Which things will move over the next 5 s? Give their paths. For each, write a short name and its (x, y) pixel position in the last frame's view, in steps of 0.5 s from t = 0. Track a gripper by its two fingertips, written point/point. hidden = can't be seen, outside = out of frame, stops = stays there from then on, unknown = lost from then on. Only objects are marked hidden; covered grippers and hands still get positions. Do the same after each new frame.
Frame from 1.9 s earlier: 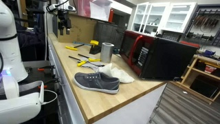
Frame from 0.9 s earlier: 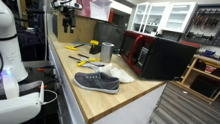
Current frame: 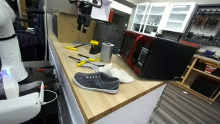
large yellow T-handle hex key: (89, 59) (89, 59) (89, 59) (89, 59) (89, 59) (90, 59) (90, 59) (92, 56) (93, 52) (87, 53) (81, 57)
gripper: (84, 33)/(79, 31) (88, 35)/(83, 32) (90, 41)/(85, 38) (92, 52)/(88, 48) (96, 57)/(92, 53) (96, 62)/(93, 58) (94, 62)/(93, 61) (94, 60)/(94, 59) (97, 49)/(95, 48) (90, 50)/(89, 50) (87, 51)/(86, 50)

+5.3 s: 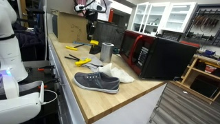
gripper: (90, 41)/(89, 40) (89, 35)/(88, 34) (84, 37)/(84, 34) (83, 38)/(83, 34) (83, 38)/(83, 34) (83, 38)/(83, 34) (84, 40)/(84, 36) (84, 48)/(85, 43) (84, 55)/(86, 50) (81, 59)/(86, 53) (82, 60)/(90, 55)

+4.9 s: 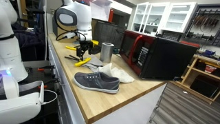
large yellow T-handle hex key: (80, 61) (80, 61) (80, 61) (82, 58) (85, 54) (88, 48) (93, 34) (103, 23) (115, 25) (116, 30) (116, 34)
gripper: (82, 60)/(90, 55) (81, 60)/(89, 55) (80, 63)/(87, 59) (83, 62)/(87, 60) (85, 60)/(87, 59) (90, 50)/(91, 49) (95, 34)/(95, 34) (105, 21)/(106, 21) (119, 22)/(119, 22) (119, 28)/(119, 28) (118, 31)/(118, 31)

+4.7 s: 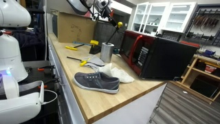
large yellow T-handle hex key: (115, 32) (115, 35) (110, 43) (110, 45) (110, 46) (109, 46) (101, 47) (93, 50) (90, 52) stops
silver metal cylinder: (107, 53) (107, 53) (107, 53) (107, 53) (107, 53) (106, 52) (102, 50) (97, 50) stops
gripper: (118, 29)/(118, 29) (118, 32)/(118, 32) (111, 40)/(111, 40) (108, 43)/(107, 43) (109, 45)/(107, 43) (108, 48)/(107, 45) (102, 46)/(101, 42) (96, 33)/(95, 32) (93, 28)/(93, 28) (85, 30)/(83, 30) (93, 27)/(87, 31)

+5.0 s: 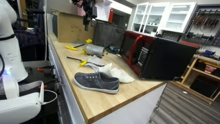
gripper: (93, 27)/(87, 31) (103, 28)/(93, 30) (112, 33)/(101, 34) (113, 34)/(101, 35) (101, 44)/(91, 44) (88, 46)/(78, 47) (90, 43)/(81, 46) (91, 43)/(83, 47) (93, 41)/(86, 47) (93, 45)/(90, 49) (94, 45)/(92, 48)

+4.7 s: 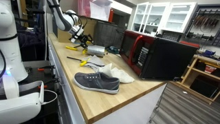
large yellow T-handle hex key: (91, 52) (92, 51) (93, 50) (94, 49) (96, 50) (97, 50) (98, 49) (100, 49) (104, 48) (113, 46) (111, 46)
silver metal cylinder: (96, 51) (97, 50) (98, 50) (99, 50) (101, 50) (102, 51) (102, 50) (104, 51) (106, 52) (110, 53) (110, 53)
gripper: (94, 45)/(91, 48) (95, 45)/(92, 47) (97, 44)/(94, 46) (99, 45)/(96, 45) (100, 46)/(97, 45) (99, 48)/(97, 46) (97, 48)/(97, 46) (100, 48)/(100, 45) (106, 48)/(106, 44) (109, 48)/(109, 43) (104, 48)/(101, 41)

